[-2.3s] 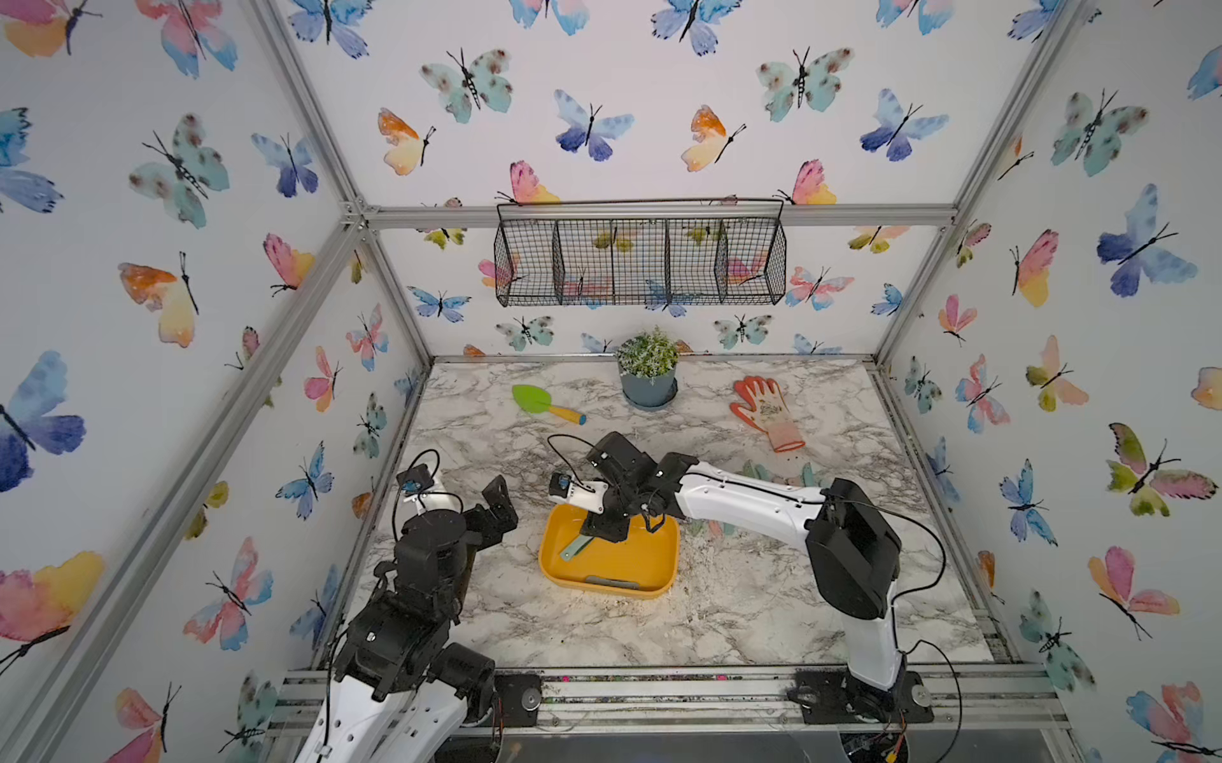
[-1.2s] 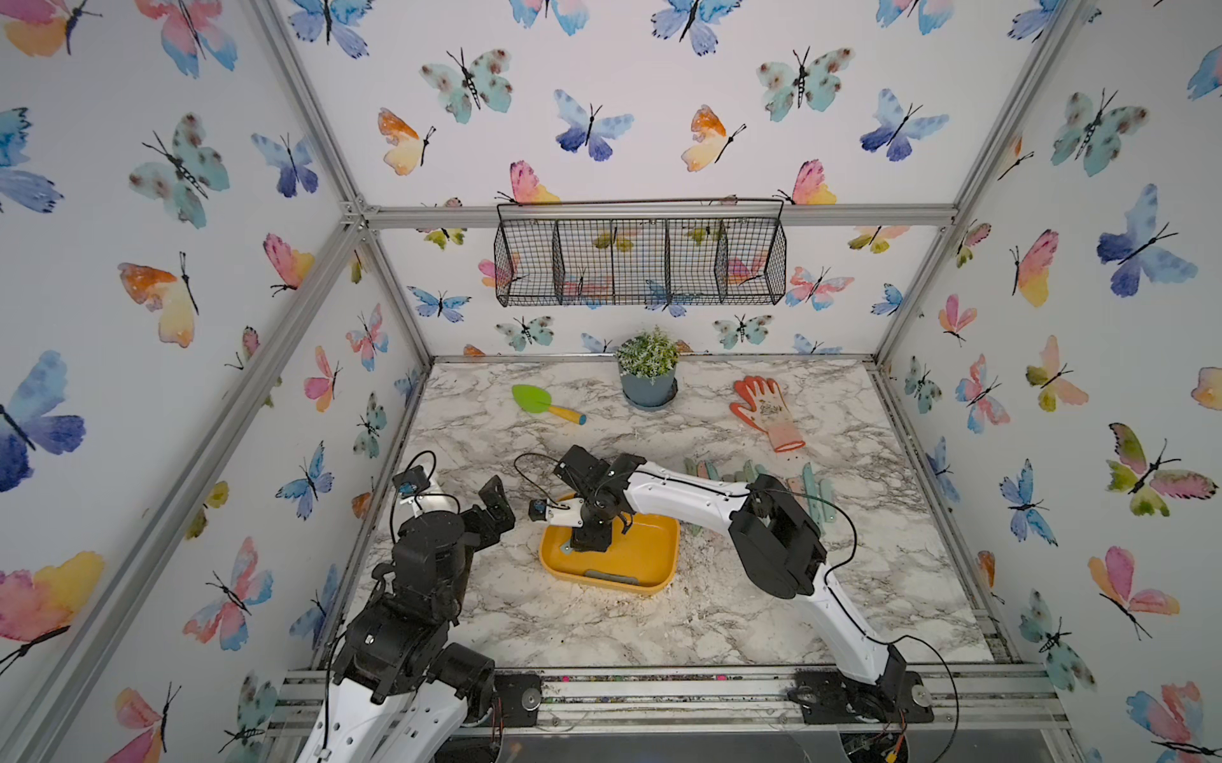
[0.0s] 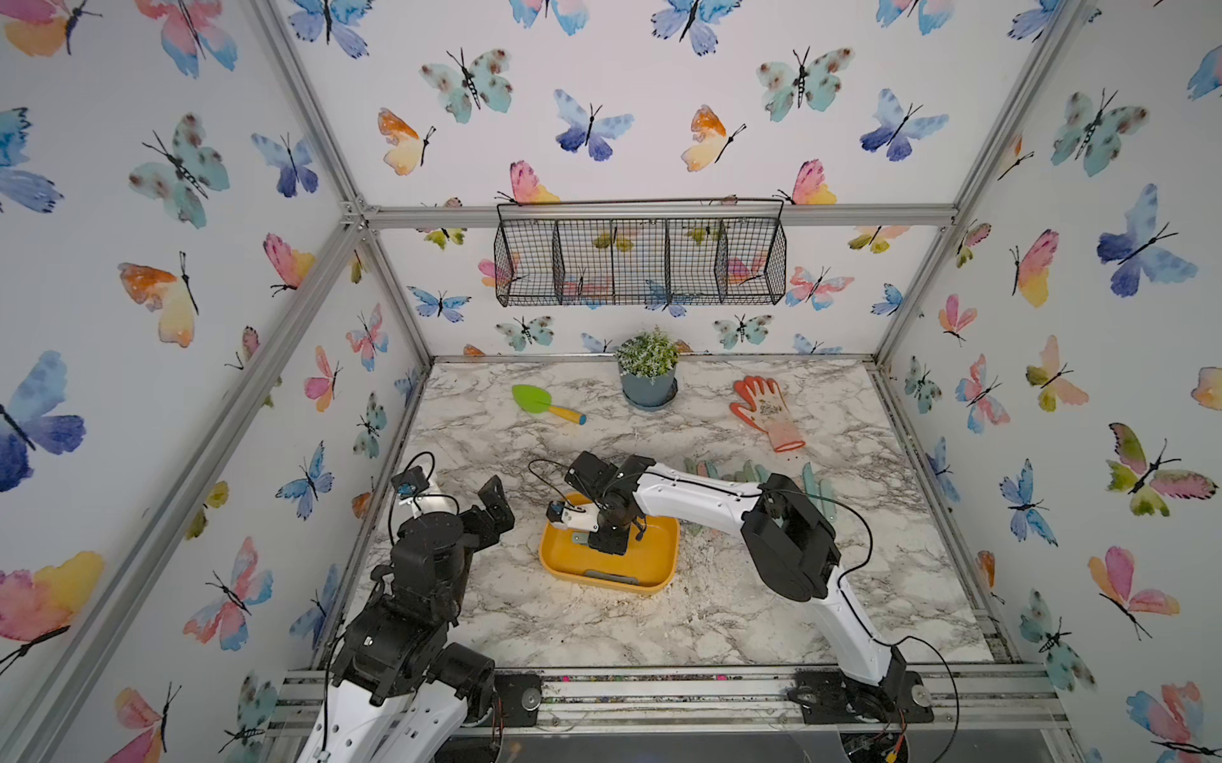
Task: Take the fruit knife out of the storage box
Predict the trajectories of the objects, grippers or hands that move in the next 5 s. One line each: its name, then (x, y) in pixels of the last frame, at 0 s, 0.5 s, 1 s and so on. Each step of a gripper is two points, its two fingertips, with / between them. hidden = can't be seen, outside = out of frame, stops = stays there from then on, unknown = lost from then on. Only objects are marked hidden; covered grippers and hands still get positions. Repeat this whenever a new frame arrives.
teal fruit knife: (590, 534) (593, 532) (596, 530) (596, 530) hidden hidden hidden hidden hidden (843, 496) (844, 500)
robot's left gripper: (441, 501)/(495, 480) (441, 501)/(495, 480) (441, 501)/(495, 480) (441, 501)/(495, 480) (441, 501)/(495, 480) (449, 499)/(502, 480) (511, 492)/(559, 491) (542, 503)/(588, 508) stops
robot's right gripper: (596, 546)/(599, 533) (606, 551)/(612, 530) (600, 548)/(606, 527) (602, 546)/(607, 531) (604, 542)/(608, 531) (601, 520)/(606, 510) (665, 460)/(674, 453) (790, 461)/(801, 460) (831, 485)/(842, 486) (839, 494)/(850, 495) (837, 498)/(853, 500)

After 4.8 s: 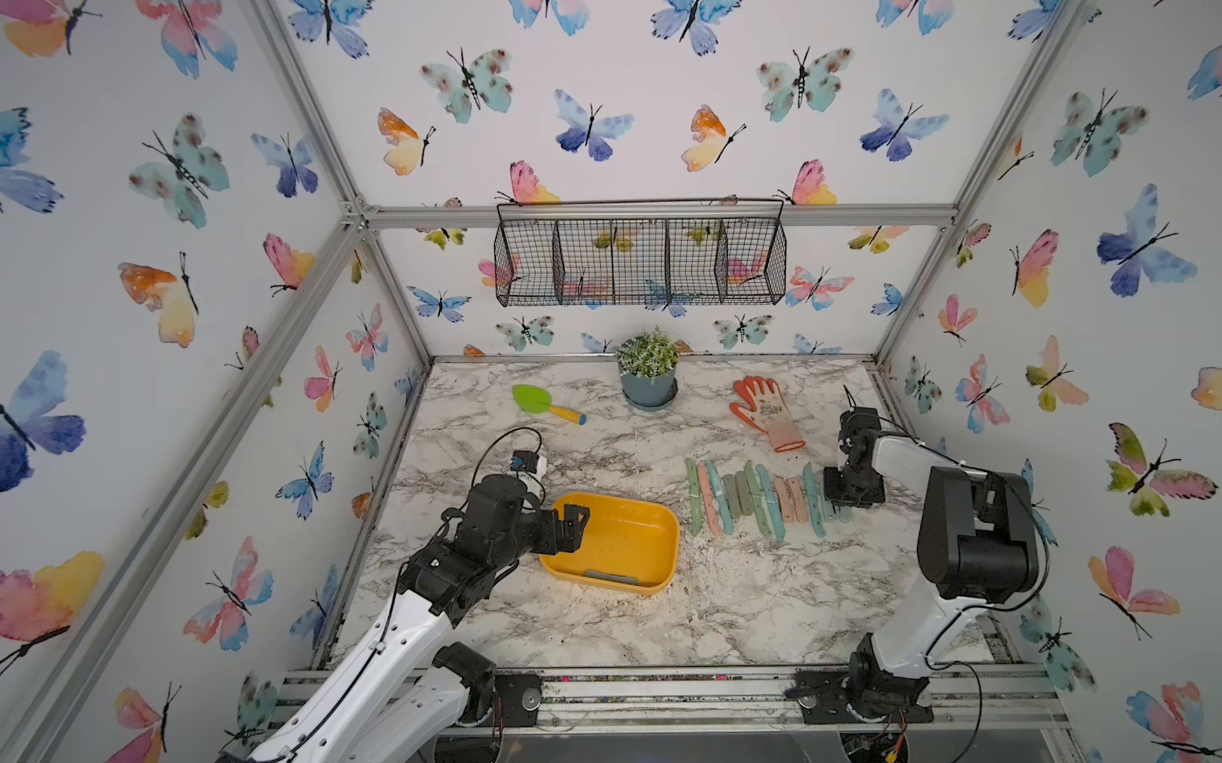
grey-green fruit knife: (611, 576) (611, 576) (611, 576) (611, 576) (611, 576) (610, 575) (609, 574) (607, 574) (605, 565) (605, 538) (604, 535)
robot's left gripper: (542, 505)/(588, 511) (540, 505)/(587, 510) (520, 498)/(570, 499) (481, 492)/(534, 484) stops
robot's right gripper: (839, 498)/(850, 499) (838, 495)/(857, 497) (727, 447)/(745, 438) (618, 544)/(625, 524) (622, 586)/(625, 563) (627, 571)/(633, 548) (636, 556)/(643, 533) (613, 574)/(616, 547) (607, 573)/(609, 547) (612, 539)/(617, 518) (601, 538)/(606, 516)

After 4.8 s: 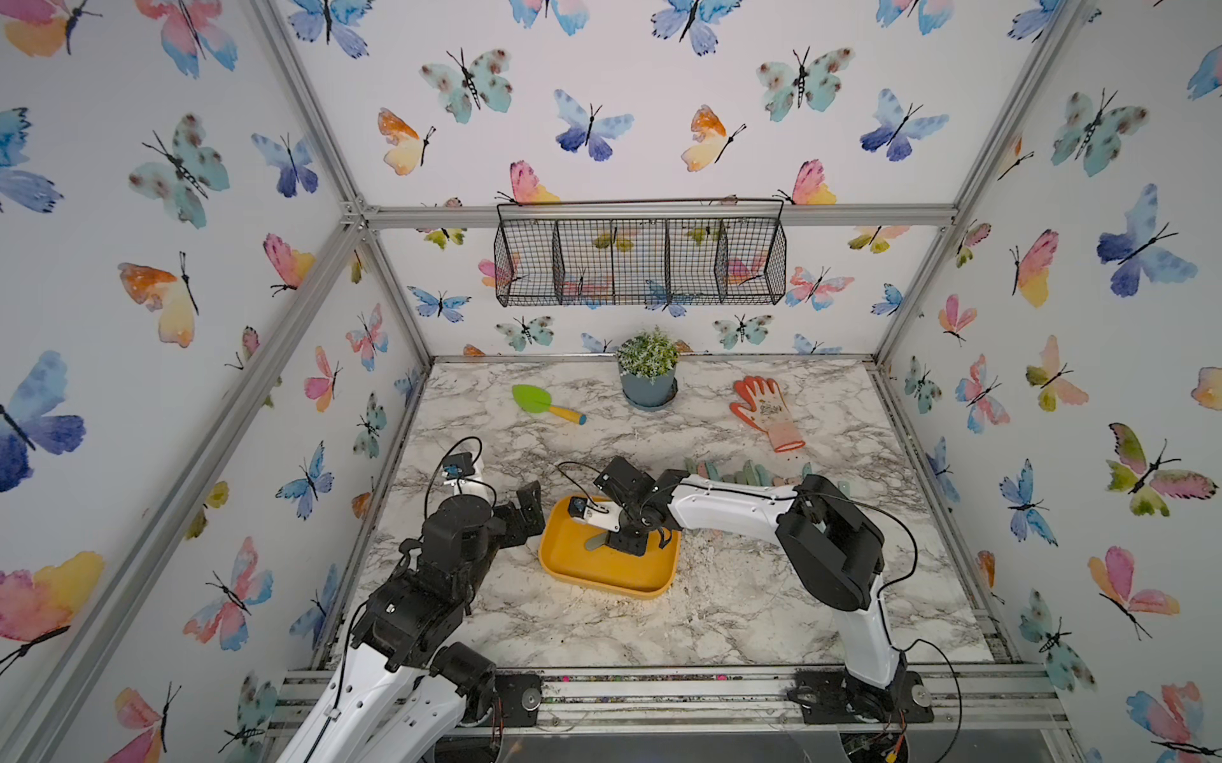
grey-green fruit knife: (605, 536) (603, 533) (601, 530) hidden hidden hidden hidden hidden (682, 496) stops
robot's right gripper: (609, 542)/(613, 520) (602, 542)/(607, 519) (599, 542)/(604, 522) (599, 538)/(602, 527) (592, 521)/(596, 511) (651, 454)/(659, 449) (675, 469)/(684, 467) (675, 487)/(683, 486) stops

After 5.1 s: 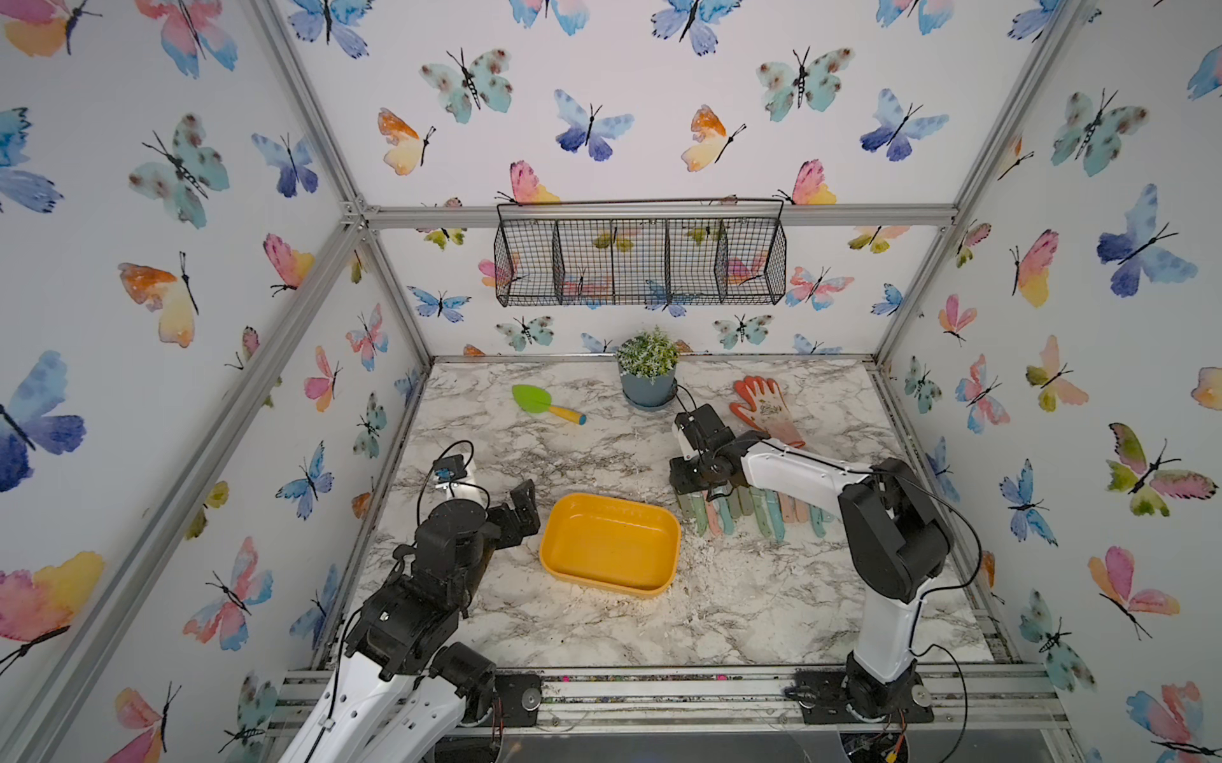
robot's right gripper: (670, 475)/(685, 473) (665, 471)/(680, 463) (594, 546)/(601, 526) (576, 566)/(580, 543) (577, 556)/(582, 533) (583, 535)/(591, 514) (583, 559)/(587, 533) (624, 578)/(628, 553) (629, 550)/(636, 526) (577, 548)/(583, 524) (562, 573)/(564, 551)

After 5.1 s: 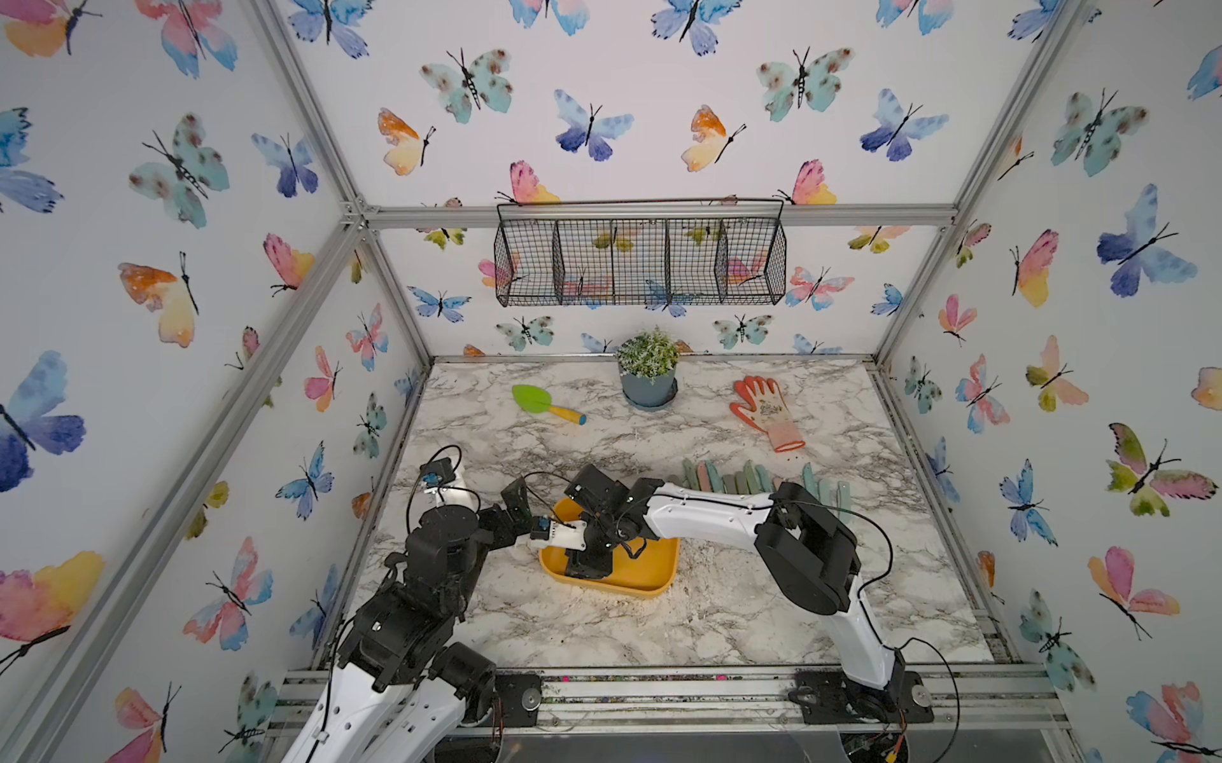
robot's left gripper: (466, 494)/(520, 481) (466, 494)/(520, 481) (467, 494)/(521, 481) (472, 494)/(525, 482) (484, 475)/(536, 461) (471, 466)/(520, 449) (459, 464)/(508, 447) (452, 451)/(500, 431) (444, 485)/(490, 460) (431, 479)/(477, 456) (436, 493)/(484, 475)
robot's right gripper: (562, 577)/(563, 555) (560, 589)/(560, 566) (563, 558)/(569, 531) (628, 499)/(649, 475) (701, 484)/(735, 468) (735, 441)/(784, 438) (759, 427)/(806, 430) (757, 421)/(806, 418) (786, 423)/(834, 424) (795, 441)/(842, 441) (799, 458)/(845, 459)

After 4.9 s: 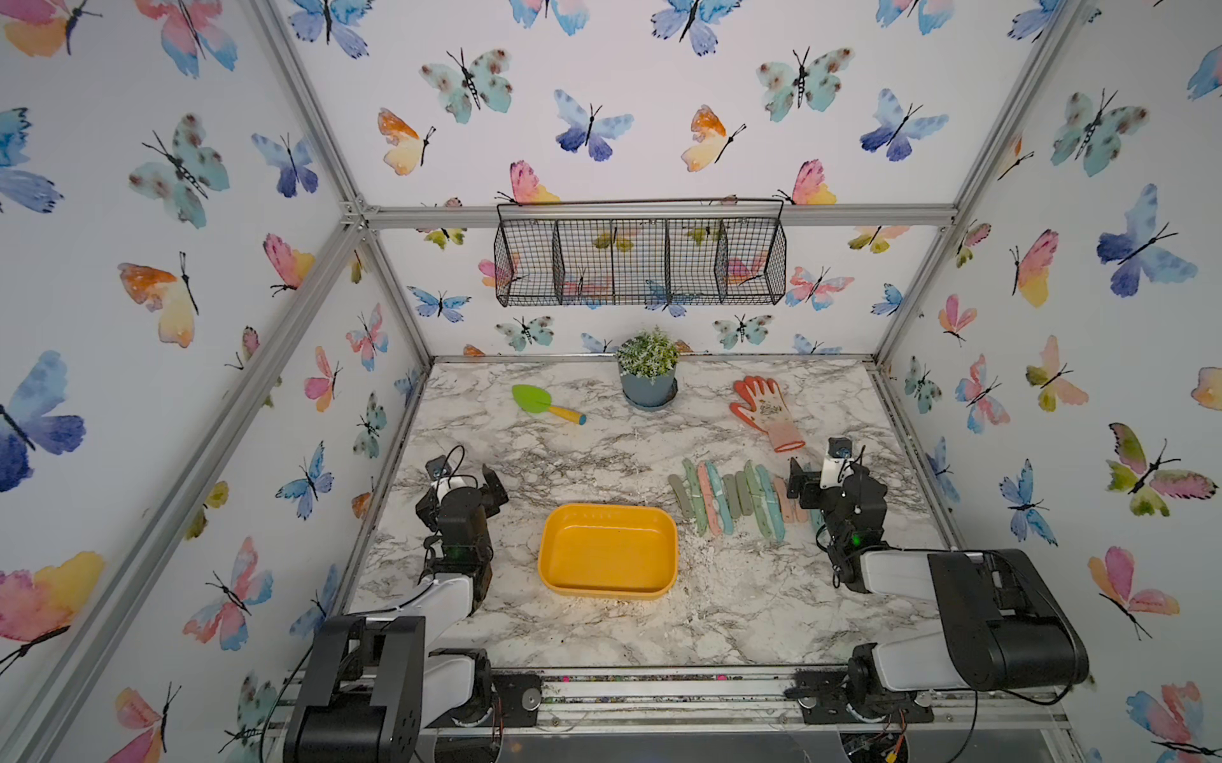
robot's left gripper: (435, 487)/(482, 467) (441, 486)/(489, 471) (448, 479)/(496, 467) (451, 478)/(499, 467) (452, 478)/(500, 468) (452, 479)/(500, 468) (452, 479)/(500, 468) (461, 472)/(509, 466) stops

